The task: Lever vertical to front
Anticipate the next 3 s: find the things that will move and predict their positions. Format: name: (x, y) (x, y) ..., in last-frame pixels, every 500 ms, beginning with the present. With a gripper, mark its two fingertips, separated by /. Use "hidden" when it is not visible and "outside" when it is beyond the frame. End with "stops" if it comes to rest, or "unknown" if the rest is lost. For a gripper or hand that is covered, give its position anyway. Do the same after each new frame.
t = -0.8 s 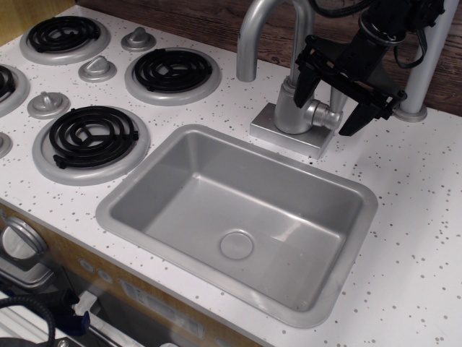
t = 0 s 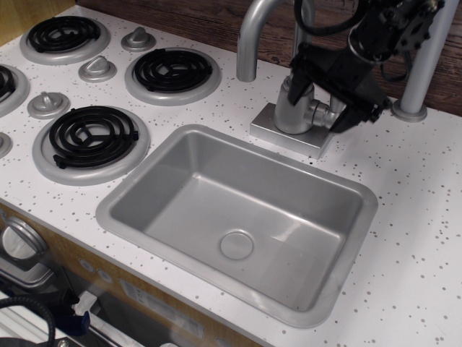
silver faucet lever: (337, 98) (337, 98) (337, 98) (335, 100) (329, 116) (326, 124) (324, 133)
black robot gripper: (292, 104)/(333, 132) (309, 93)/(343, 117) (326, 82)/(353, 103) (323, 88)/(346, 103) (310, 116)/(332, 129) (302, 127)/(333, 144) (294, 139)/(333, 160)

